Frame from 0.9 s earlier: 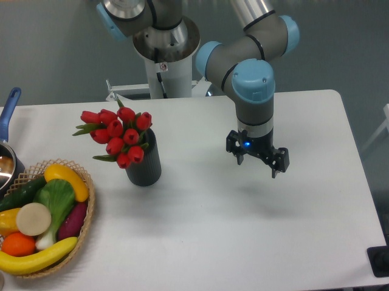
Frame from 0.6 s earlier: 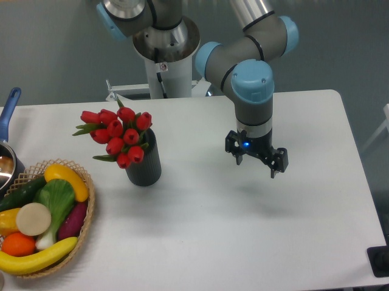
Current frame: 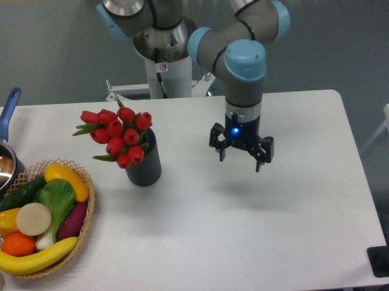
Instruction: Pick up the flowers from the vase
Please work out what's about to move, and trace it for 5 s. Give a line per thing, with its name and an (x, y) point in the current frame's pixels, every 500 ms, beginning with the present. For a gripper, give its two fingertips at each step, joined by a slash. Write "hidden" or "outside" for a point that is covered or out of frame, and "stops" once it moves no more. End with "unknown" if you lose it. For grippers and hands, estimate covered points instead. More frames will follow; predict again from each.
red tulip bouquet: (120, 135) (120, 135) (120, 135) (120, 135) (120, 135) (120, 135) (117, 133) (116, 125) (119, 113) (124, 104) (131, 93)
gripper: (256, 168)/(223, 159) (240, 165)/(205, 155) (225, 137)/(191, 130) (183, 132)/(152, 119) (156, 144)/(127, 124) (143, 151)/(118, 129) (128, 141)/(128, 141) (123, 128)/(123, 128) (128, 120)/(128, 120) (134, 112)/(134, 112) (135, 103)/(135, 103)

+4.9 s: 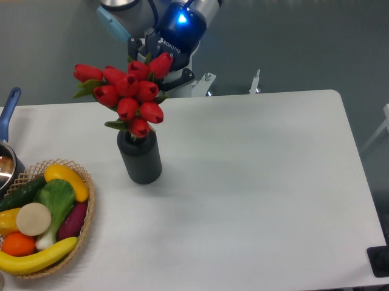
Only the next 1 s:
red tulip bouquet: (129, 93) (151, 93) (209, 148)
gripper: (135, 103)/(135, 103) (156, 102)/(156, 102) (232, 149)/(232, 149)

